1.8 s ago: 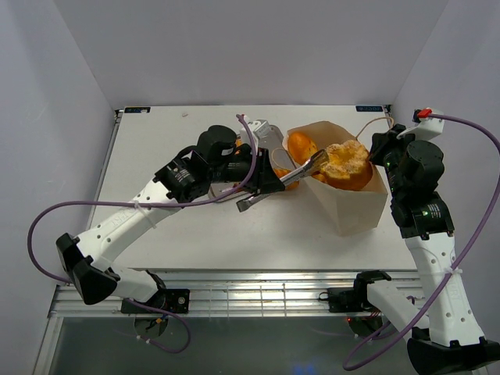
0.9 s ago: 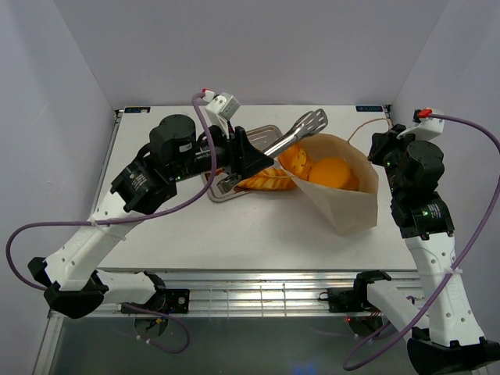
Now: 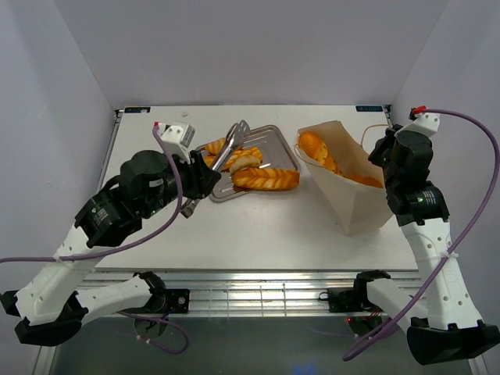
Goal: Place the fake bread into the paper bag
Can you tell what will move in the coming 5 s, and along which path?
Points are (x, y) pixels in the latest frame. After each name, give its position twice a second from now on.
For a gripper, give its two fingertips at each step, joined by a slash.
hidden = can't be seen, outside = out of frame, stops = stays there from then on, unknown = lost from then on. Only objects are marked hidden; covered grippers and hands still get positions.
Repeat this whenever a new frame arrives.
metal tongs: (216, 167) (227, 194) (241, 206) (245, 203) (248, 202) (249, 200) (249, 198) (233, 185) (236, 123) (271, 161) (289, 175)
large twisted loaf: (266, 179) (266, 179) (266, 179) (266, 179) (266, 179) (266, 179) (266, 177) (250, 153) (257, 71) (315, 128) (334, 147)
curved croissant: (245, 164) (245, 164) (245, 164) (245, 164) (245, 164) (245, 164) (245, 163) (246, 173) (248, 177) stops
robot's left gripper: (211, 172)/(221, 174) (216, 206)/(225, 205) (237, 214)/(243, 208) (244, 209)/(249, 200) (245, 212)/(250, 202) (248, 207)/(251, 198) (249, 201)/(251, 196) (232, 192)/(235, 188) (225, 130)/(231, 130) (263, 162)/(269, 167) (287, 181)/(293, 189)

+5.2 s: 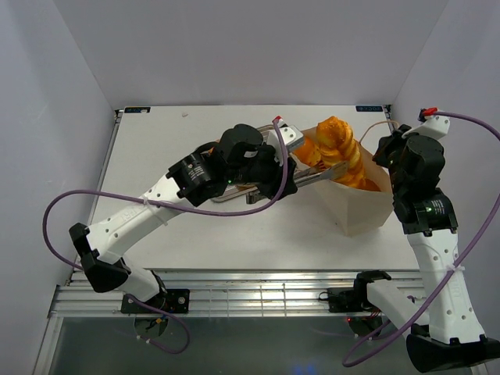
metal tongs: (298, 180) (301, 177) (281, 157) (267, 151) (258, 159) (257, 168) (257, 168) (256, 163) (252, 165) (250, 164) (239, 162)
large twisted loaf: (341, 154) (342, 156) (332, 160) (319, 165) (315, 166) (317, 166) (321, 165) (326, 163) (321, 168) (319, 170) (317, 170)
robot's left gripper: (289, 179)/(297, 189) (291, 175)/(301, 186) (272, 156)/(285, 166) (255, 150)/(269, 156) (245, 158)/(259, 165) (246, 168)/(258, 174) (253, 175)/(259, 179) (255, 171)/(255, 171) (246, 167)/(258, 173) (241, 165)/(253, 171) (230, 163)/(243, 169)

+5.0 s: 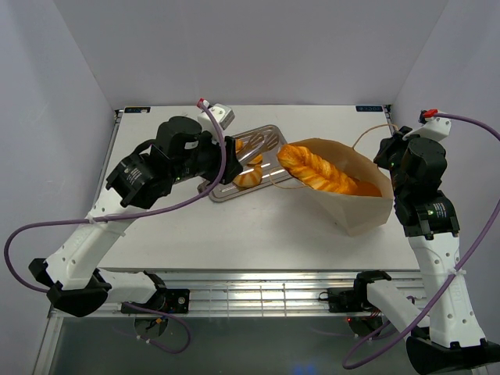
metal tongs: (239, 161) (245, 173) (253, 175) (246, 173) (245, 173) (249, 169) (249, 167) (248, 166) (248, 163) (251, 165) (254, 163)
large twisted loaf: (317, 170) (317, 170) (322, 167) (317, 169) (316, 170) (320, 167) (322, 166) (324, 166) (326, 166) (323, 166) (322, 166)
robot's left gripper: (230, 162)/(243, 168) (236, 174)/(248, 180) (244, 176)/(255, 183) (238, 174)/(249, 180) (237, 174)/(248, 179) (240, 171)/(252, 176) (242, 169)/(252, 173) (240, 168)/(247, 170) (241, 166)/(247, 169) (243, 169)/(250, 171) (250, 168)/(255, 170)

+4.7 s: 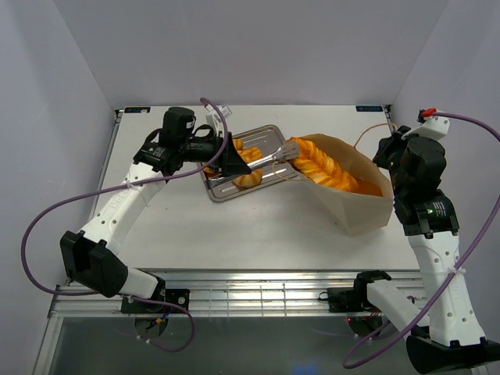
metal tongs: (253, 164) (254, 162) (258, 158) (268, 159) (283, 173) (293, 180) (288, 179) (268, 165) (235, 175) (228, 205) (240, 221)
brown paper bag: (344, 183) (343, 183) (344, 183) (345, 183) (346, 184) (346, 185) (345, 186) (344, 186) (343, 187) (347, 186) (354, 183)
large twisted loaf: (323, 166) (321, 165) (324, 162) (337, 162) (347, 172) (353, 178) (351, 179) (347, 182) (344, 183) (347, 181) (354, 177)
robot's left gripper: (245, 169)/(251, 171) (251, 167)/(255, 168) (243, 152)/(248, 153) (266, 166)/(271, 168) (287, 186)/(292, 187) (285, 181)/(294, 185) (281, 181)/(291, 186) (264, 165)/(273, 170) (219, 169)/(227, 172) (218, 209)/(224, 211) (233, 228)/(239, 231)
robot's right gripper: (383, 140)/(383, 140) (383, 140)/(383, 140) (383, 140)/(383, 140) (383, 140)/(383, 140) (383, 141)/(383, 141) (384, 141)/(384, 141) (384, 141)/(384, 141) (384, 141)/(384, 141) (384, 140)/(384, 140) (385, 135)/(385, 135) (404, 135)/(404, 135)

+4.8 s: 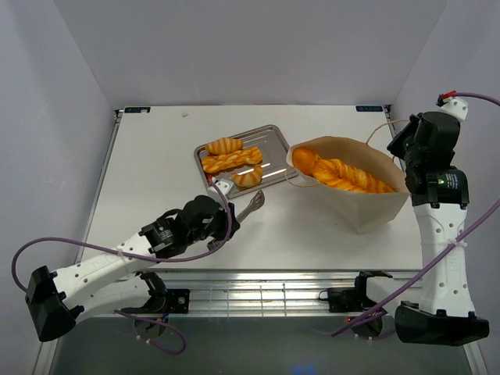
metal tongs: (237, 220) (244, 222) (251, 223) (253, 225) (232, 201) (211, 183) (206, 192) (206, 196) (208, 198) (209, 194) (214, 192)
robot's left gripper: (232, 221)/(238, 224) (240, 234)/(247, 237) (240, 233)/(249, 237) (249, 235)/(254, 237) (233, 191)/(238, 193) (205, 194)/(212, 193) (204, 201)/(208, 197) (203, 202)/(206, 196) (206, 207)/(209, 198) (207, 203)/(210, 193) (214, 199)/(217, 191)

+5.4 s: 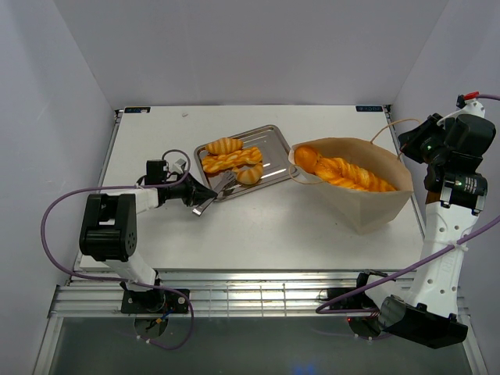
metal tongs: (215, 193) (203, 151) (261, 157) (289, 175) (305, 178) (287, 158) (240, 145) (205, 180) (205, 192) stops
curved croissant: (248, 174) (238, 118) (319, 130) (344, 159) (356, 175) stops
robot's left gripper: (216, 195)/(216, 195) (206, 156)/(206, 156) (262, 165)/(262, 165) (295, 191)/(297, 191) (301, 183)/(309, 184) (287, 171)/(296, 172) (230, 152)/(240, 151) (203, 196)/(208, 188) (204, 202)/(208, 191) stops

